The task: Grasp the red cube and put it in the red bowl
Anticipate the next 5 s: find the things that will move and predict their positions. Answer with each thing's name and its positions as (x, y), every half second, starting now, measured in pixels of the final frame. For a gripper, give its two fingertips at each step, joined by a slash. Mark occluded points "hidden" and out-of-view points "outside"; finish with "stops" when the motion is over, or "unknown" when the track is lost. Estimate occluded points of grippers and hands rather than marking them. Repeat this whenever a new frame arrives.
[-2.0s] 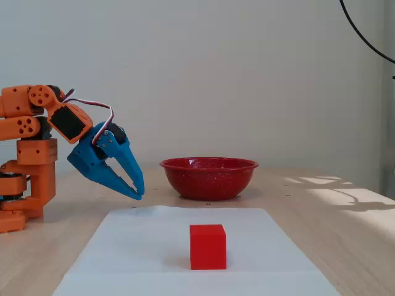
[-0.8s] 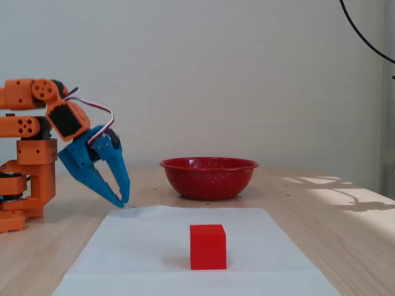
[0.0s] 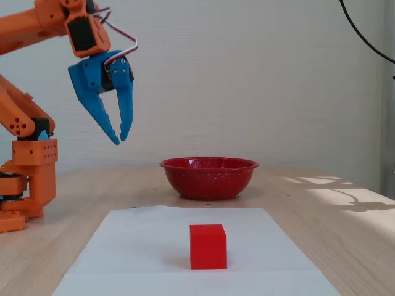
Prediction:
red cube: (208, 247) (208, 247) (208, 247) (208, 247) (208, 247) (208, 247) (208, 247) (208, 247) (208, 247) (205, 248) (192, 235)
blue gripper: (118, 144)/(123, 140) (128, 159)/(157, 153) (138, 173)/(192, 166) (148, 187)/(226, 179) (141, 223)/(242, 209) (138, 250)/(245, 238) (159, 259)/(264, 241) (168, 261)/(270, 241) (177, 264)/(266, 249) (182, 262)/(233, 259) (170, 246)/(211, 250)

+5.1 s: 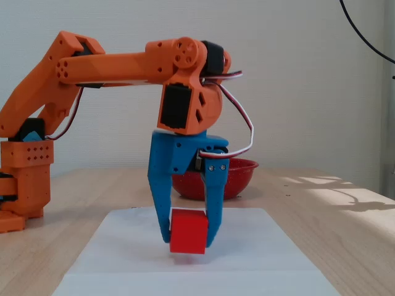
red cube: (189, 231) (214, 158) (220, 106) (206, 94) (183, 110) (180, 133) hidden hidden hidden hidden hidden
blue gripper: (167, 242)/(207, 247) (196, 174)/(235, 170) (206, 123)/(239, 112) (195, 110)/(220, 98) (173, 122)/(194, 112) (169, 144)/(192, 135) (167, 141)/(191, 134) (167, 137)/(181, 130) (167, 133)/(171, 127) (158, 157)/(160, 152) (147, 189)/(150, 183)

